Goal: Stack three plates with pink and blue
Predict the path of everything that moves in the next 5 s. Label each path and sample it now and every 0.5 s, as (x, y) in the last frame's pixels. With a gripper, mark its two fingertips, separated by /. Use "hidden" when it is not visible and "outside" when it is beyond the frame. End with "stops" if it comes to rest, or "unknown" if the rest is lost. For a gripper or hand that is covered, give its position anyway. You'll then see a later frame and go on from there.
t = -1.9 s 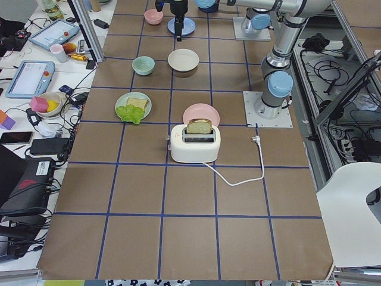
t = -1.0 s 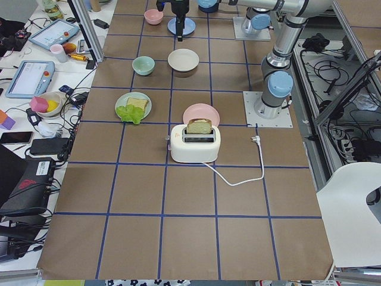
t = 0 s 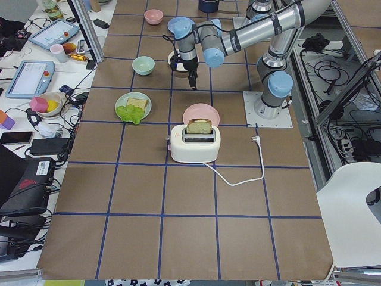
pink plate: (201, 116) (201, 115) (201, 115) (196, 108) (186, 94) (177, 80) (177, 70) (181, 61) (184, 55) (184, 57) (183, 59)
robot's left gripper: (195, 89)/(196, 78) (203, 105)/(203, 95) (204, 108)/(204, 101) (203, 104)/(203, 104) (192, 90)/(192, 90) (178, 66)/(178, 66) (178, 48)/(178, 48) (186, 44)/(186, 44) (189, 44)/(189, 44) (186, 46)/(188, 42) (180, 45)/(182, 36)
robot's right gripper: outside outside (178, 5)/outside (181, 11)/(182, 4) (182, 13)/(182, 7) (182, 16)/(183, 10) (183, 19)/(184, 13) (184, 23)/(184, 17) (185, 24)/(186, 18) (185, 24)/(186, 21) (185, 24)/(185, 23)

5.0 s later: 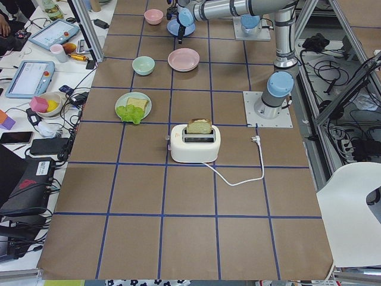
blue plate: (181, 26) (181, 25) (181, 24) (182, 26) (183, 30) (182, 38) (181, 46) (180, 51) (180, 53) stops
robot's left gripper: (180, 44)/(182, 36) (179, 44)/(180, 34) (187, 40)/(188, 29) (191, 43)/(191, 32) (189, 41)/(189, 30) stops
robot's right gripper: (185, 24)/(185, 23) (186, 20)/(186, 19) (187, 17)/(187, 17) (187, 18)/(187, 17) (187, 24)/(187, 23) (187, 36)/(187, 35) (188, 42)/(188, 42) (187, 44)/(187, 44) (183, 44)/(185, 42) (177, 32)/(180, 26) (176, 13)/(177, 5)

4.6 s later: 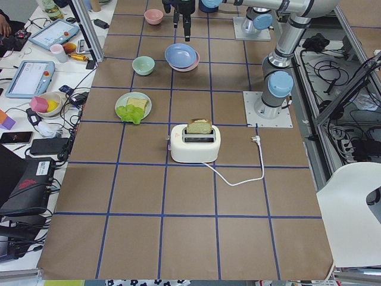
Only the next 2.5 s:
robot's right gripper: (177, 30)/(179, 24) (177, 11)/(177, 3) outside outside outside outside

